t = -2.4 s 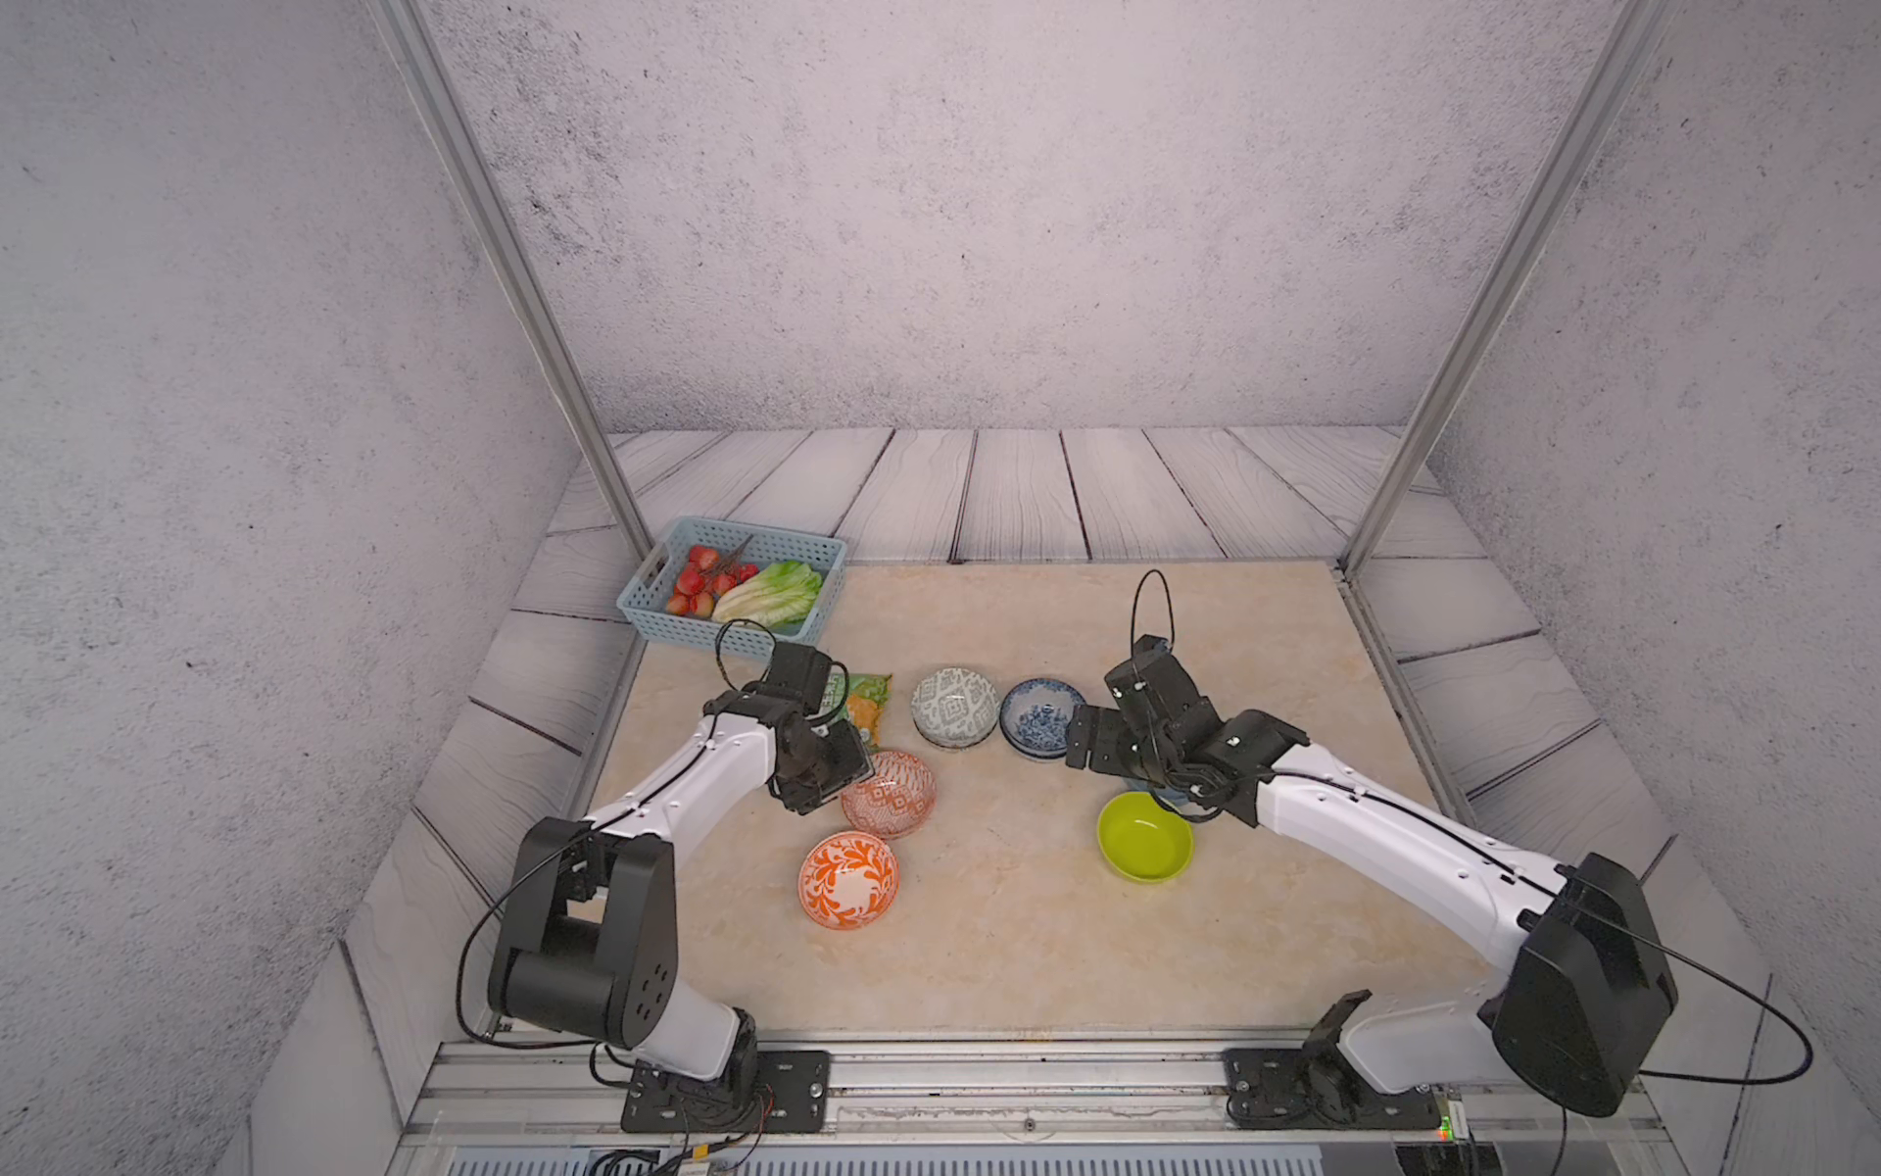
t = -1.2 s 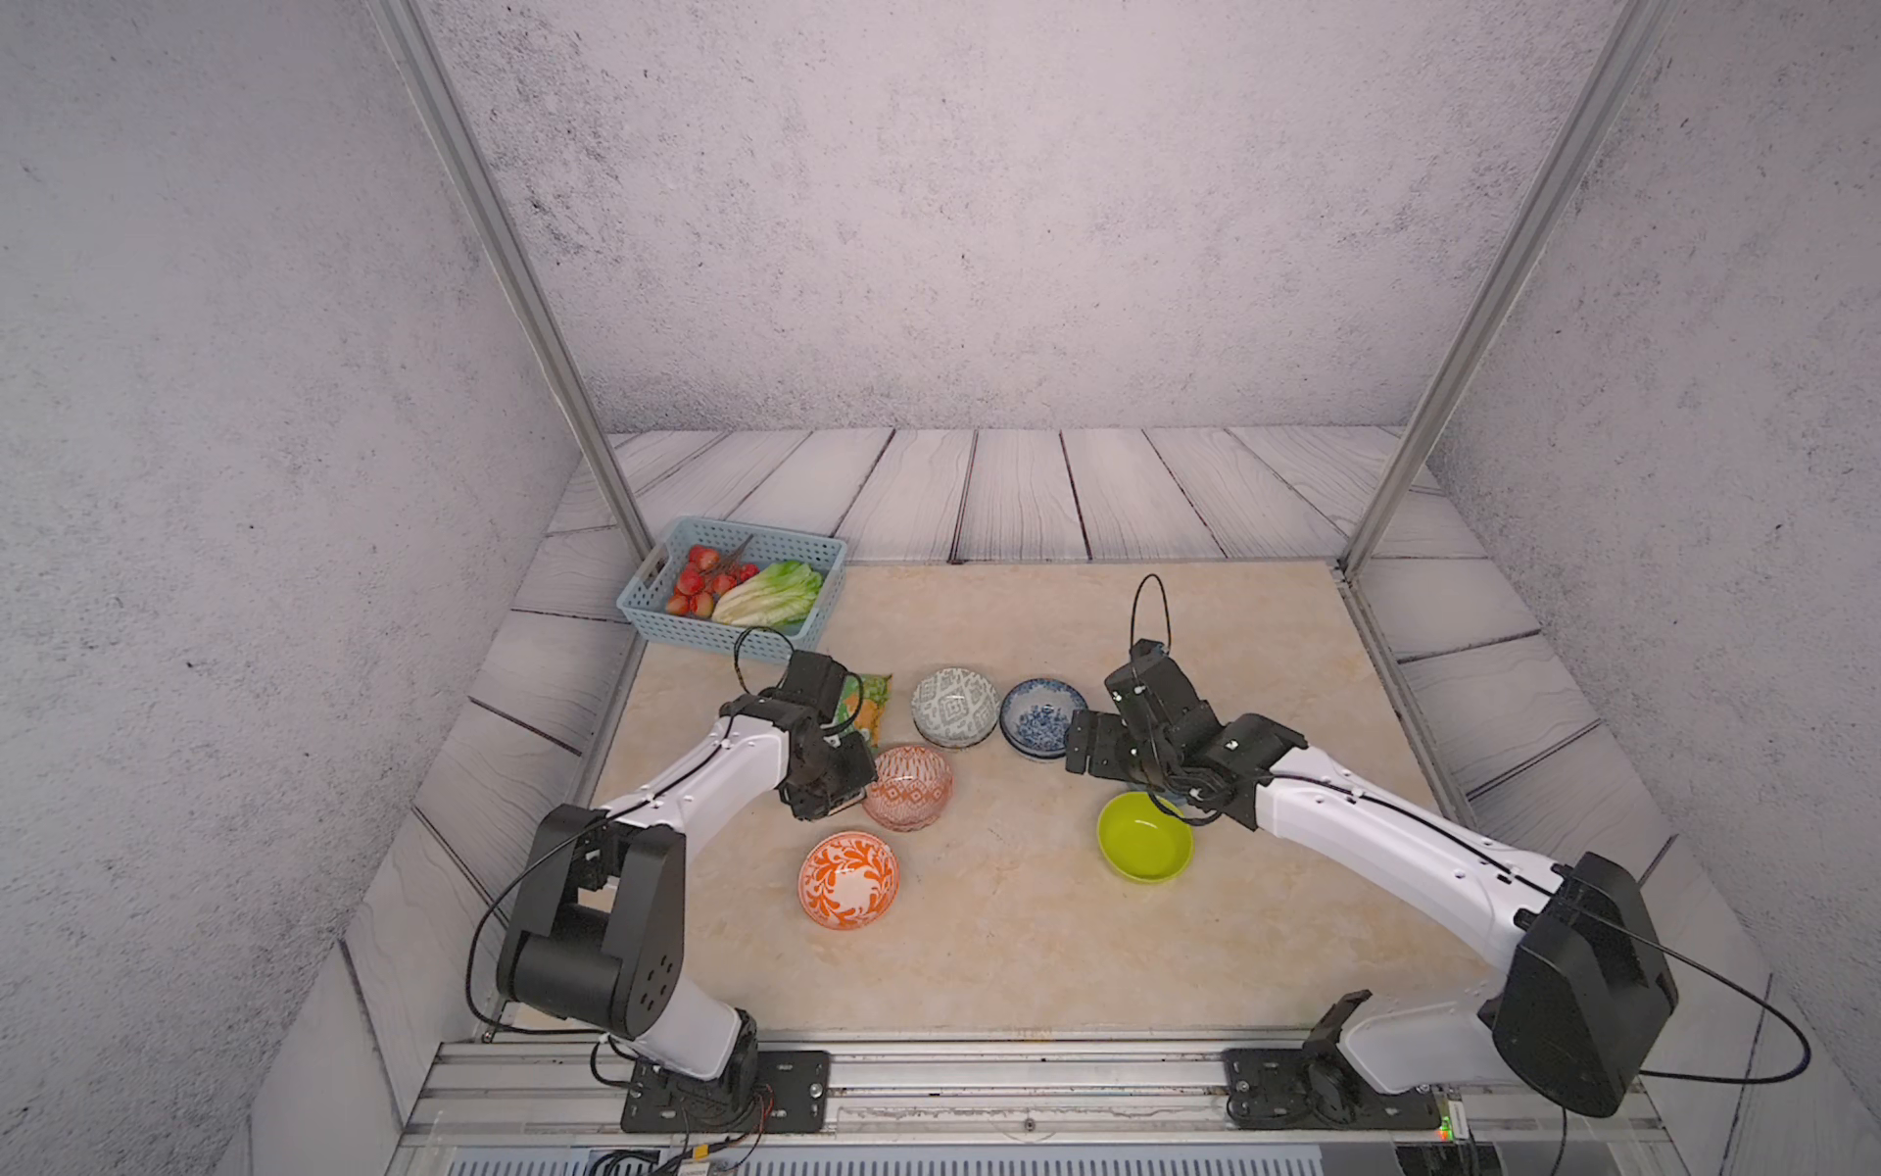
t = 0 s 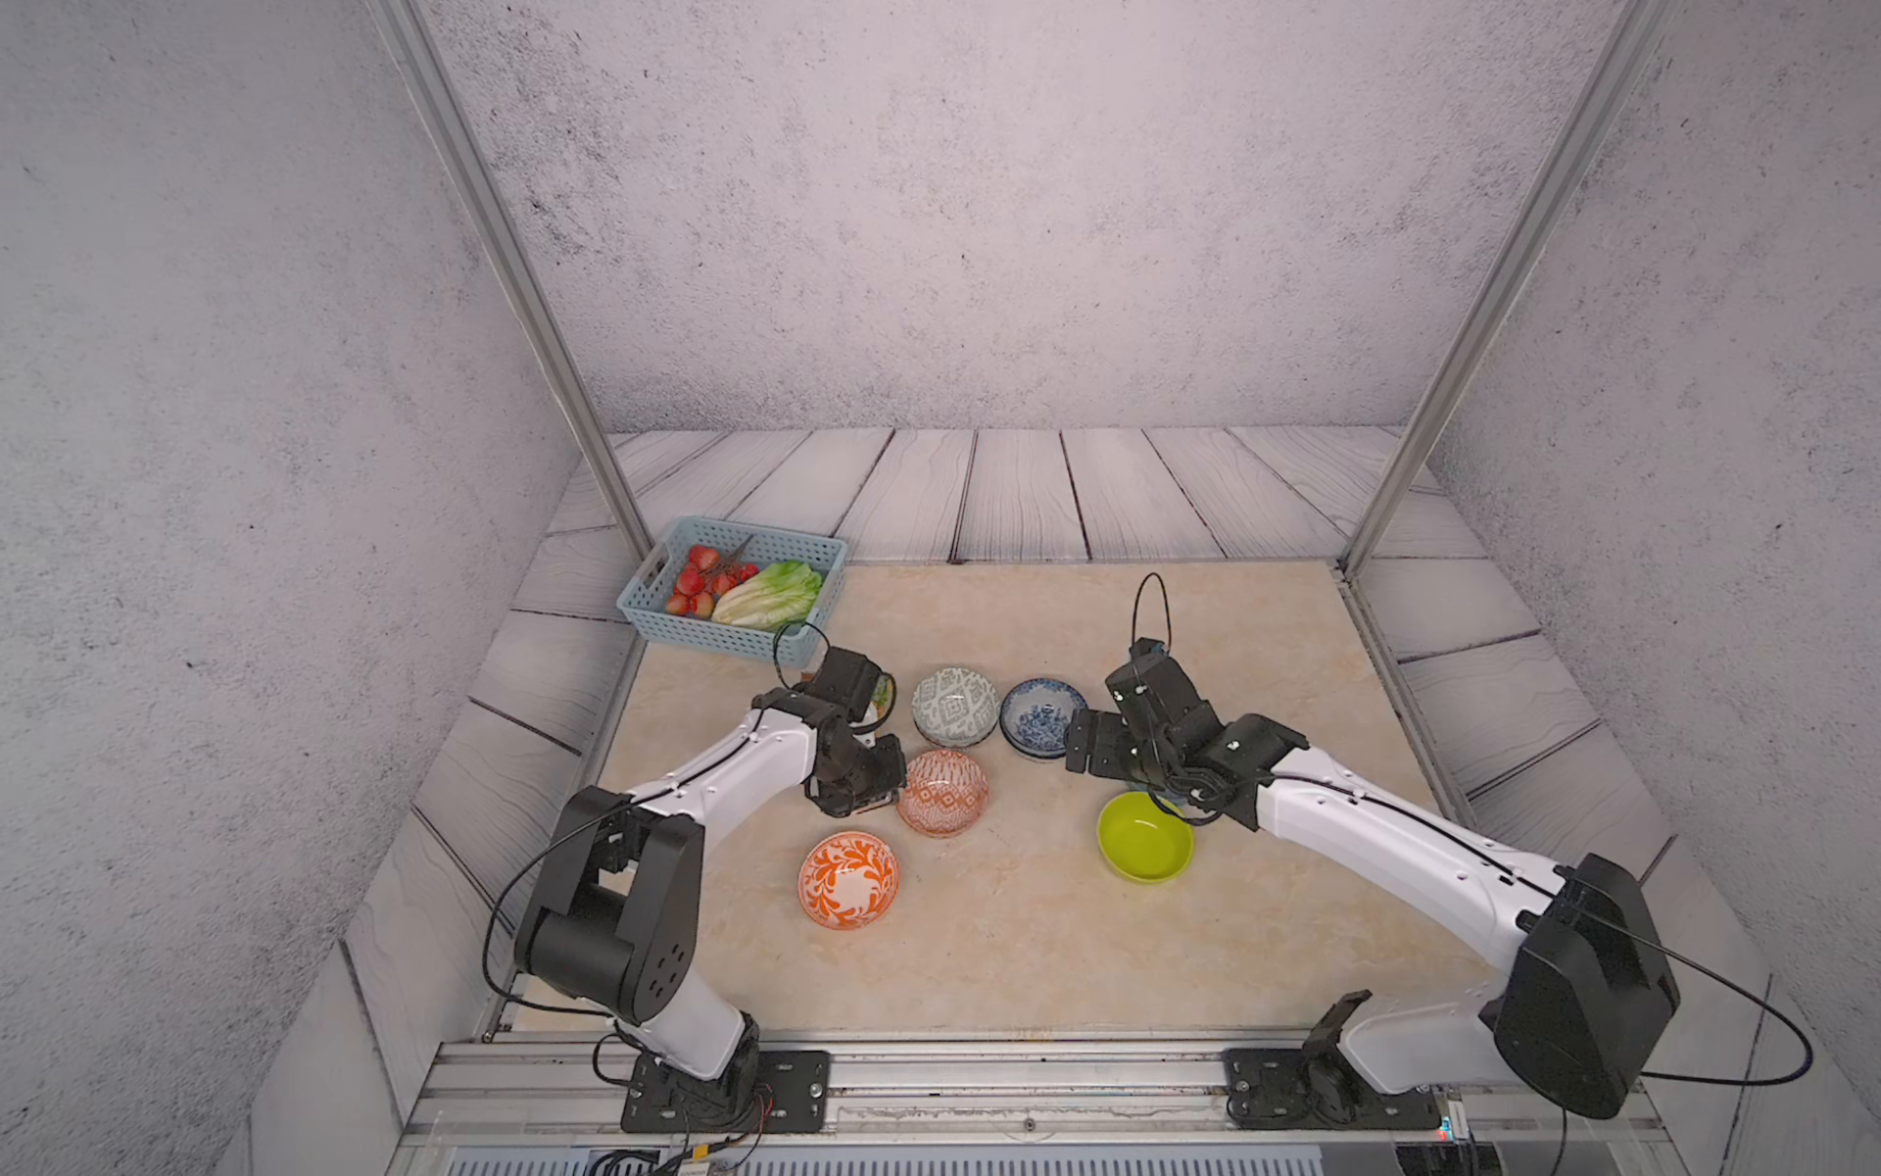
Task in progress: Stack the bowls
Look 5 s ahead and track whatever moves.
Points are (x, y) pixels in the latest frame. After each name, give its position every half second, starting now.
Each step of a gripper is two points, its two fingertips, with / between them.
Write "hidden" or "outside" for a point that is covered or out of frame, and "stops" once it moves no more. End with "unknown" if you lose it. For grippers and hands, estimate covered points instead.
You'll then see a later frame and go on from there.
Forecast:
orange floral bowl: (846, 879) (846, 879) (846, 879) (846, 879) (846, 879) (850, 878) (858, 874) (859, 863) (867, 820) (909, 774) (939, 777)
robot's left gripper: (896, 799)/(897, 799) (902, 798)/(904, 797) (887, 804)/(919, 794) (802, 806)/(864, 781) (774, 892)/(816, 867) (802, 901)/(825, 887) (817, 900)/(822, 897) (815, 900)/(819, 898) (817, 850)/(821, 847) (871, 797)/(875, 794) (895, 794)/(899, 792)

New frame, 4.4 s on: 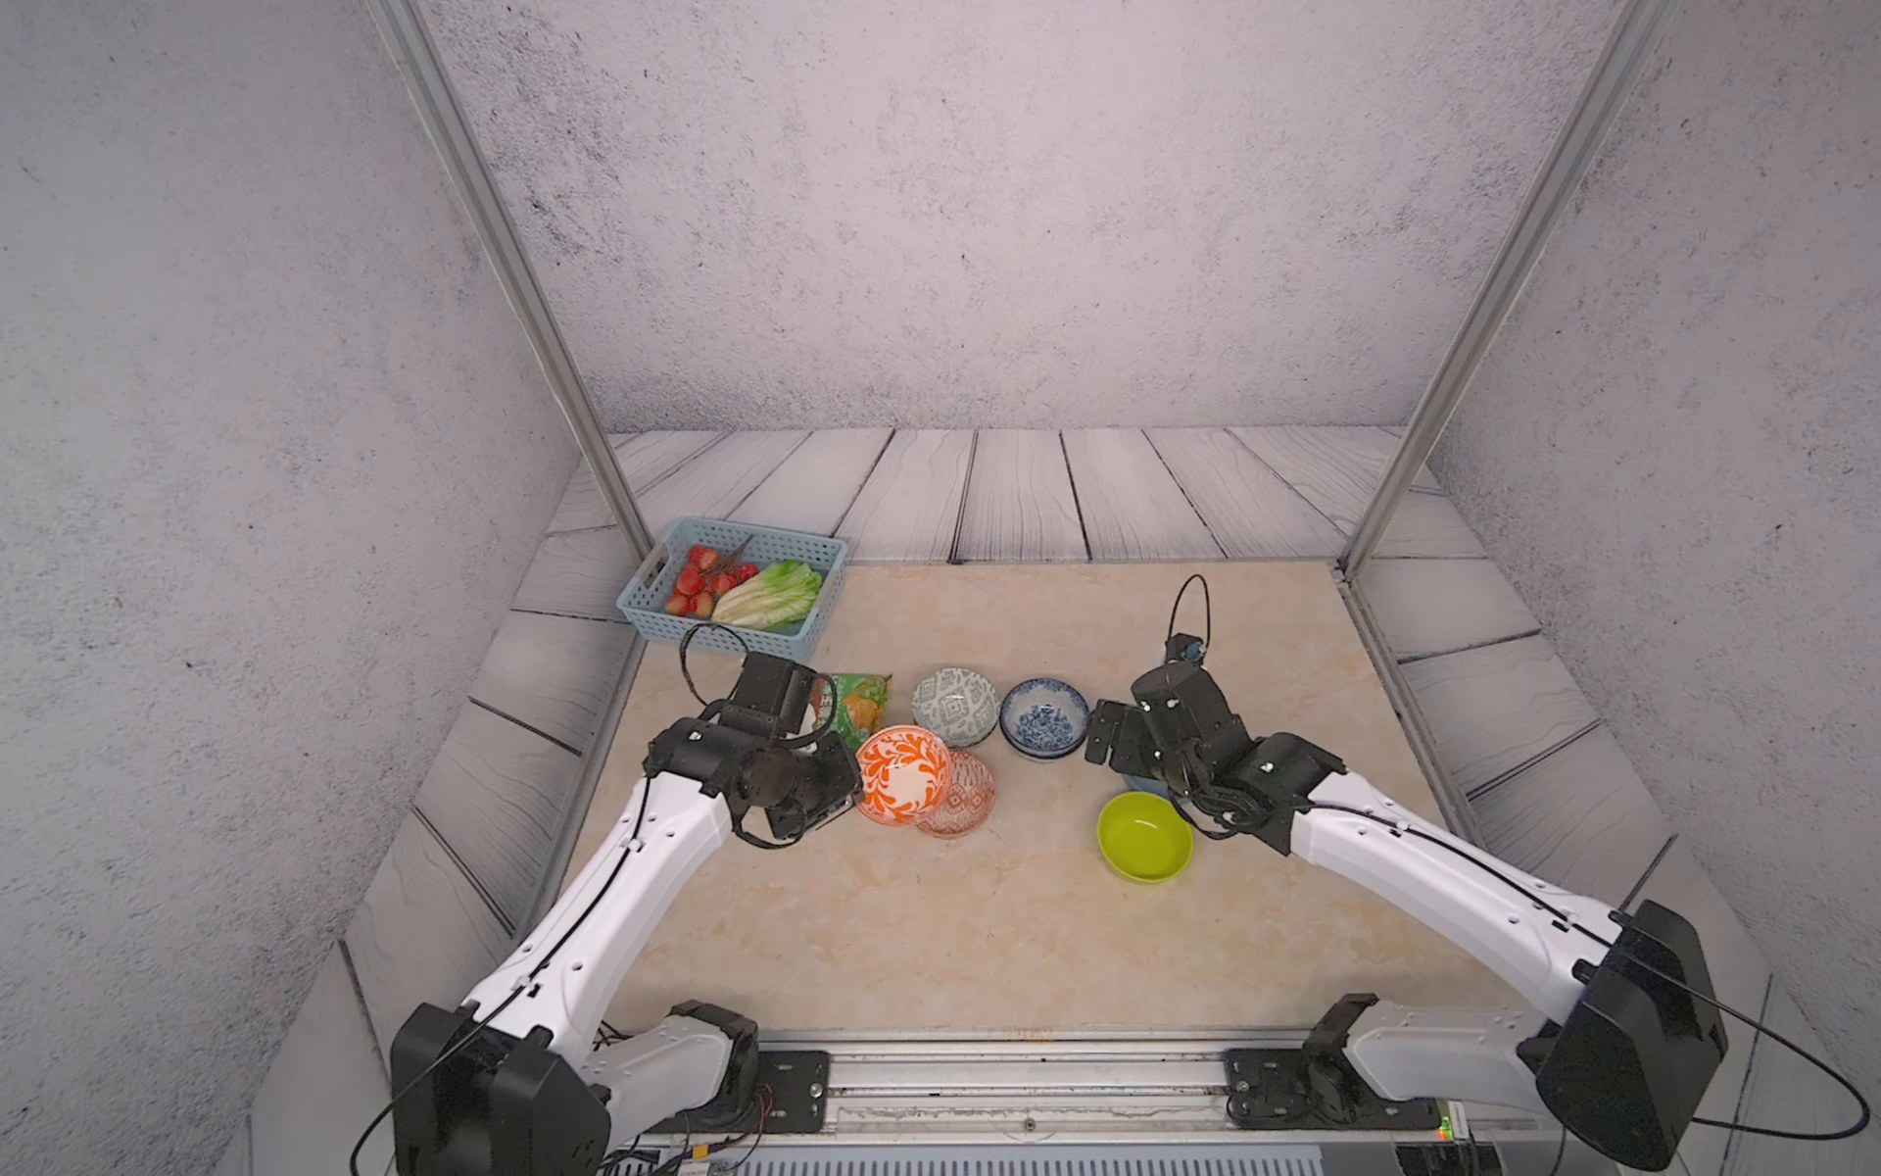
orange floral bowl: (902, 773) (937, 776) (944, 779) stops
robot's left gripper: (858, 799)/(861, 797) (891, 795)/(895, 793) (901, 793)/(904, 791) (906, 797)/(910, 795) (906, 799)/(909, 797) (908, 800)/(911, 799) (900, 802)/(921, 793) (894, 800)/(908, 795) (900, 808)/(911, 803) (892, 819)/(919, 808) (910, 806)/(935, 796)

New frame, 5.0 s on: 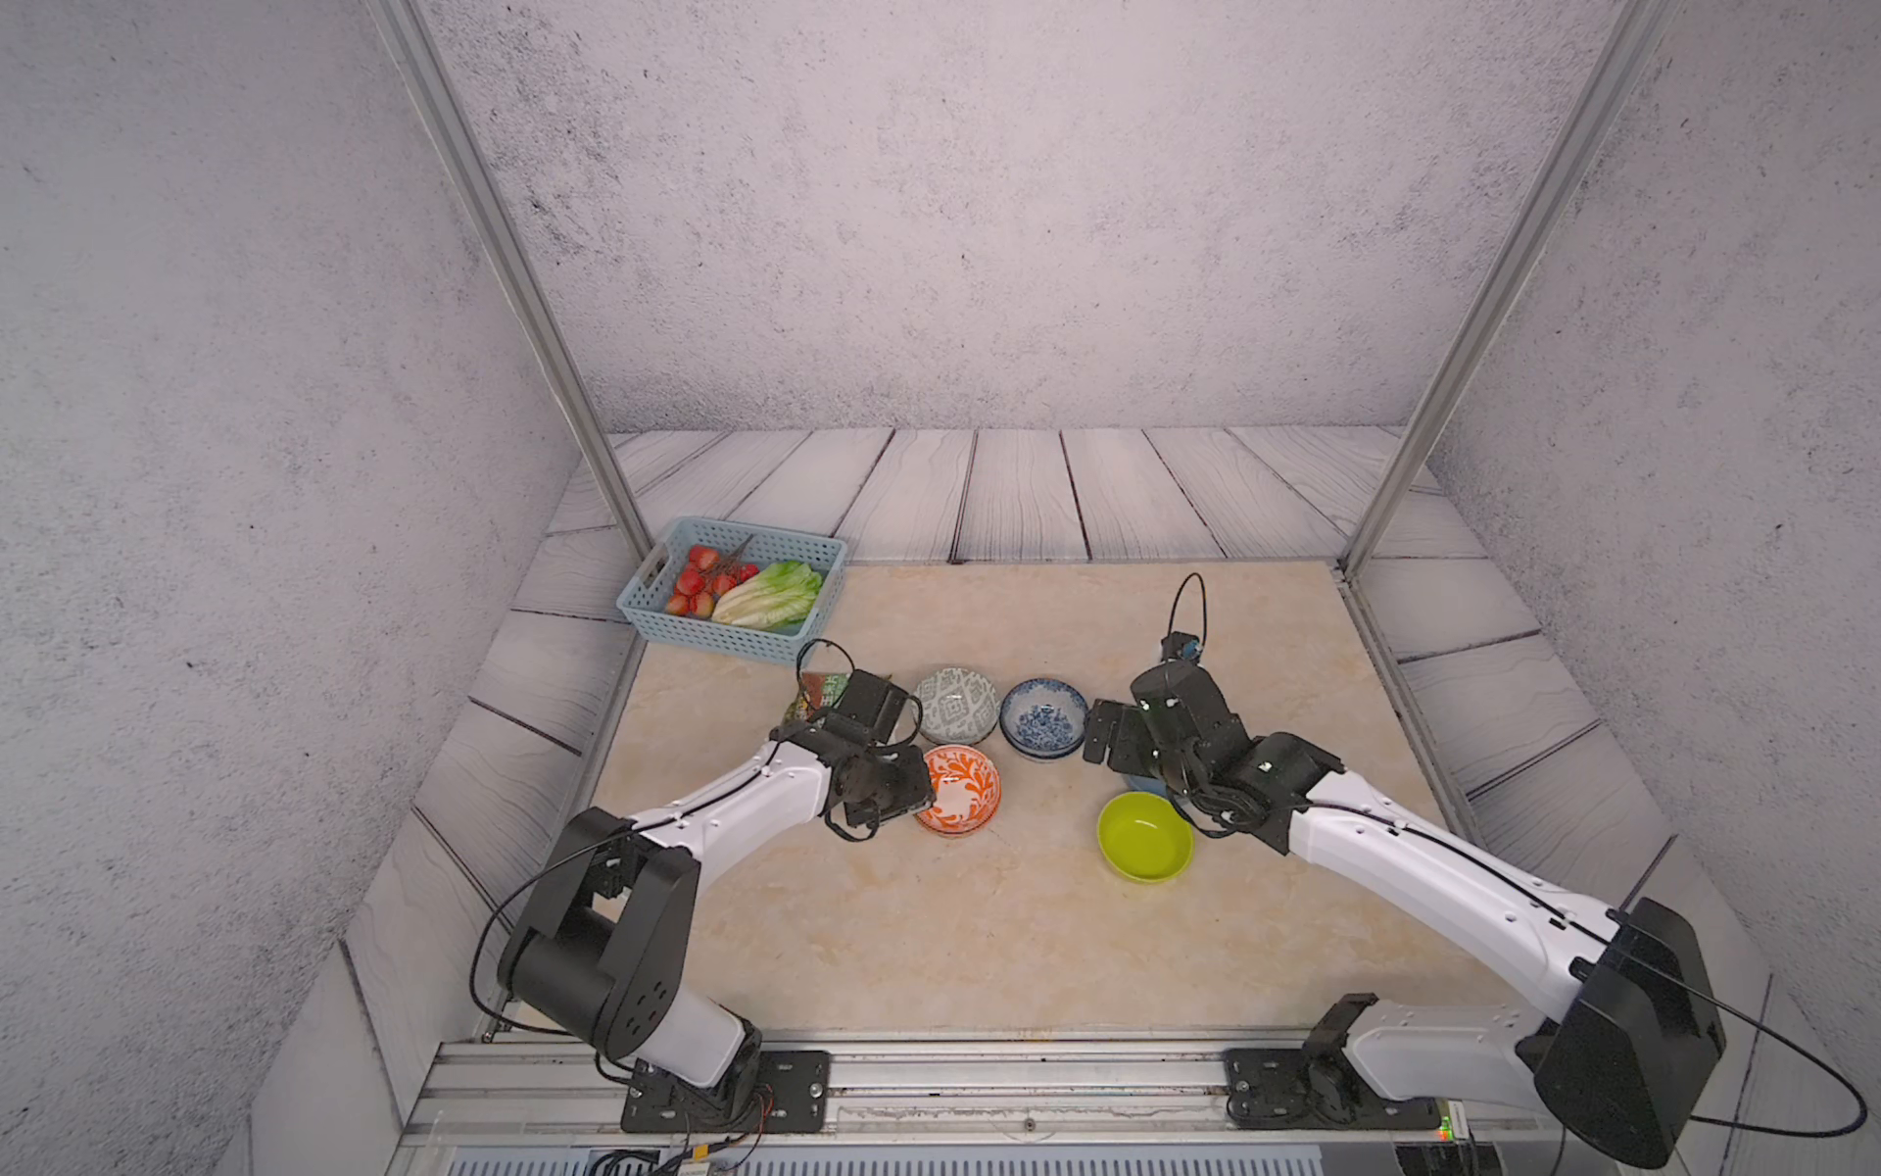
lime green bowl: (1143, 838) (1143, 838) (1143, 838) (1143, 838) (1143, 838) (1128, 843) (1098, 844) (1080, 829) (1062, 814) stops
robot's left gripper: (910, 806)/(935, 796) (894, 809)/(935, 794) (854, 807)/(922, 779) (839, 814)/(904, 781) (844, 813)/(907, 781) (847, 808)/(908, 777) stops
robot's right gripper: (1088, 718)/(1163, 732) (1092, 723)/(1168, 738) (1150, 770)/(1229, 795) (1169, 867)/(1235, 896) (1163, 875)/(1202, 892) (1163, 873)/(1165, 874) (1133, 844)/(1135, 845) (1106, 830)/(1108, 830) (1095, 818)/(1097, 819) (1085, 807)/(1109, 815) (1135, 754)/(1171, 768)

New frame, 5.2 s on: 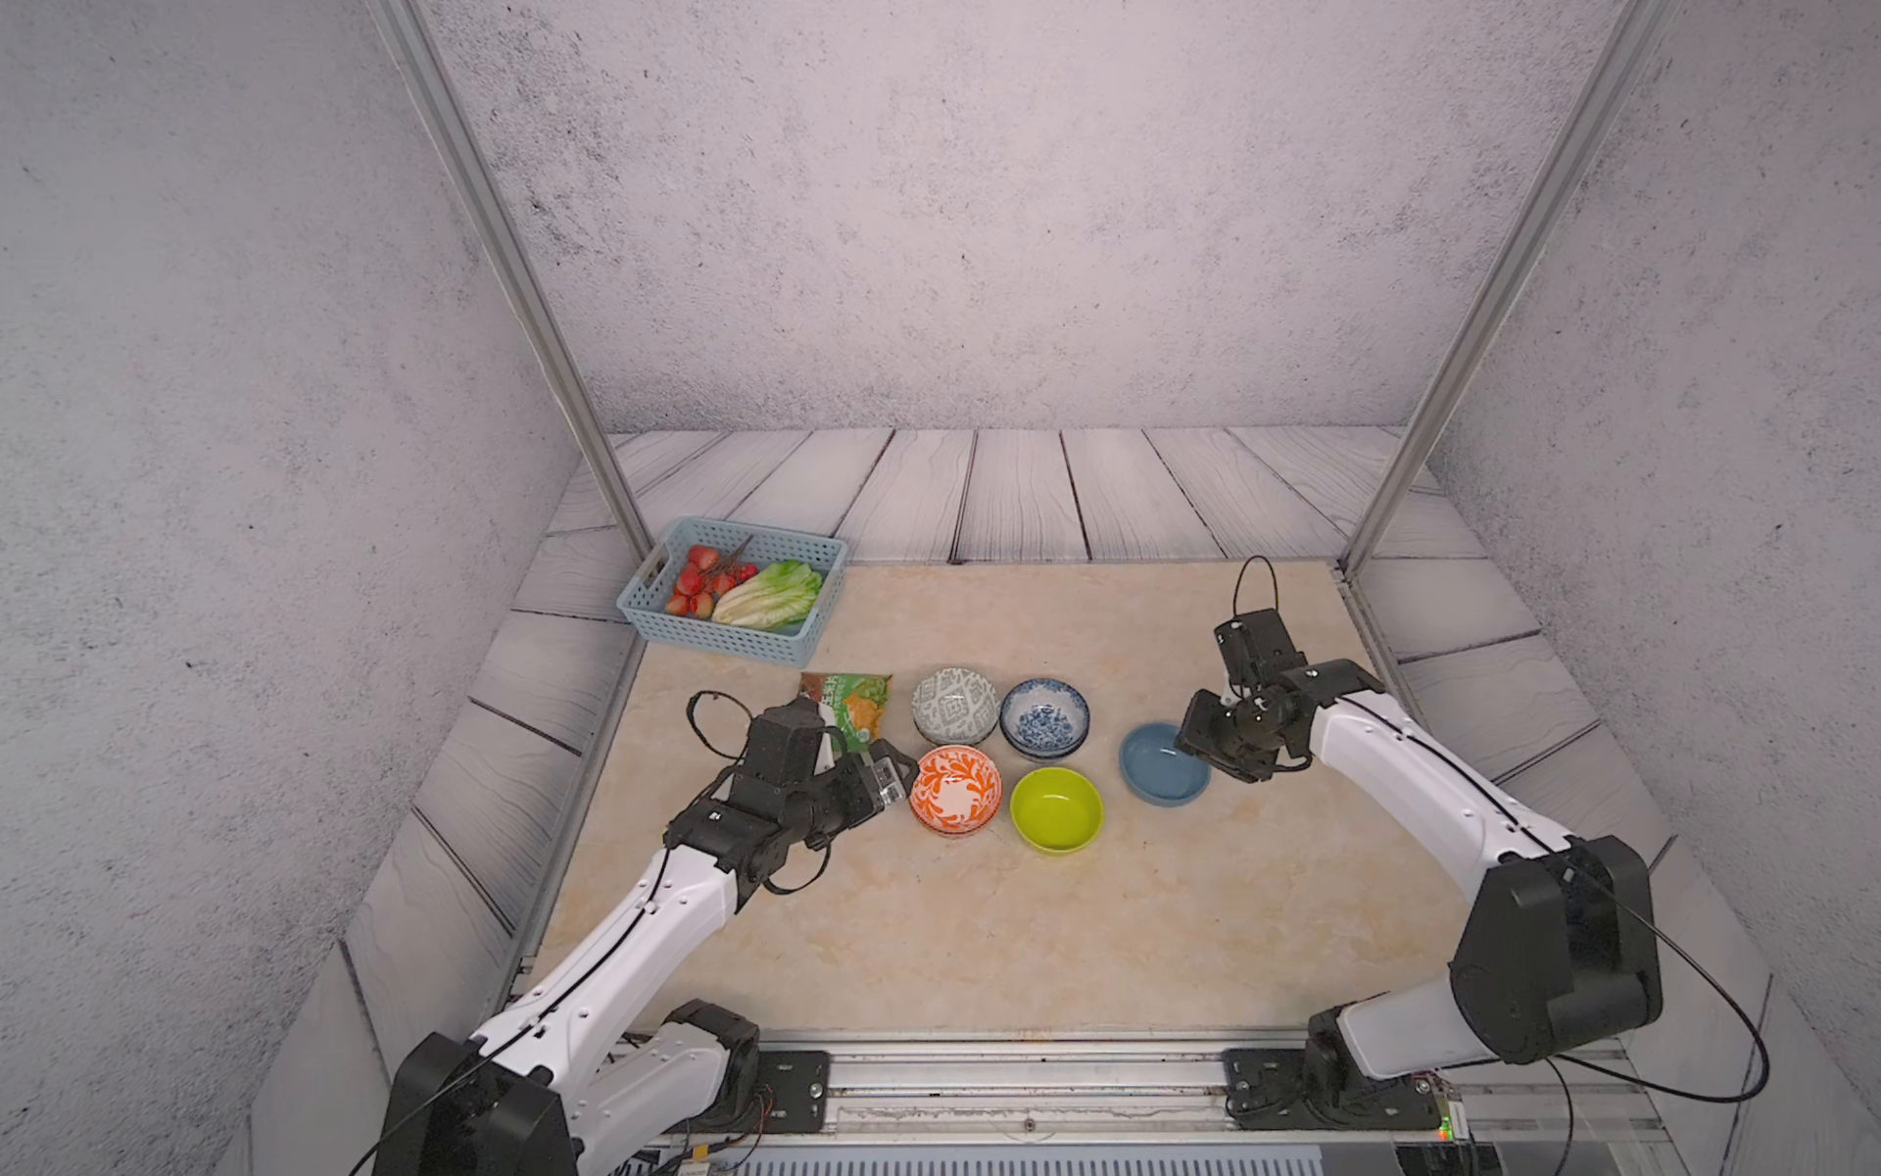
plain blue bowl: (1164, 764) (1164, 764) (1163, 764) (1160, 761) (1157, 757) (1133, 763) (1095, 781) (1072, 794) (1060, 801) stops
robot's right gripper: (1174, 744)/(1210, 761) (1190, 757)/(1222, 773) (1191, 774)/(1213, 785) (1200, 780)/(1202, 781) (1203, 770)/(1205, 771) (1174, 784)/(1176, 785) (1131, 788)/(1133, 789) (1110, 798)/(1112, 799) (1101, 802)/(1103, 802) stops

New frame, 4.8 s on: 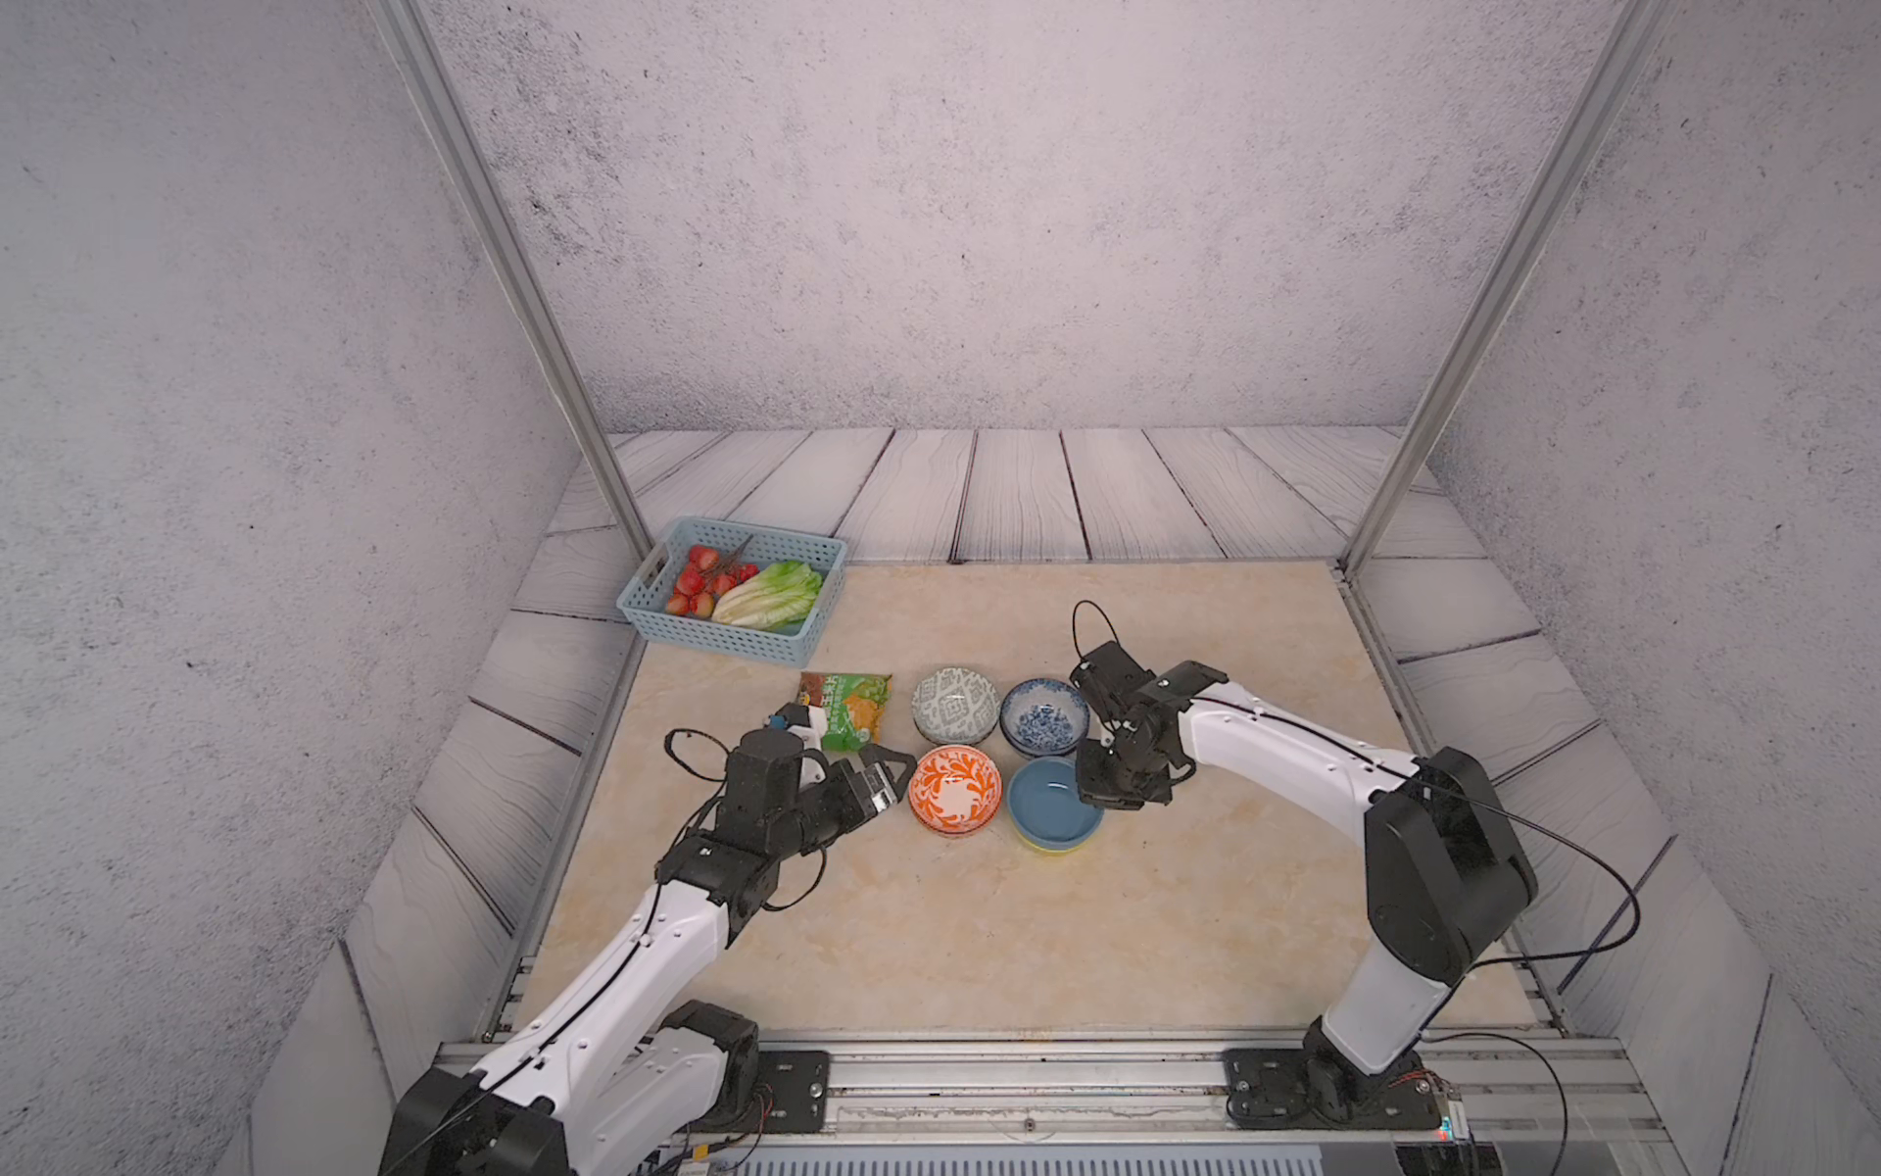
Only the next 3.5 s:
robot's left gripper: (863, 794)/(913, 761) (862, 794)/(911, 761) (845, 803)/(896, 767) (733, 721)/(808, 685) (688, 724)/(765, 707) (703, 719)/(777, 712) stops
robot's right gripper: (1094, 804)/(1100, 805) (1095, 792)/(1117, 795) (1154, 736)/(1224, 741) (1253, 725)/(1342, 743) (1271, 743)/(1353, 765) (1239, 730)/(1317, 740) (1234, 712)/(1311, 720) (1233, 712)/(1310, 720)

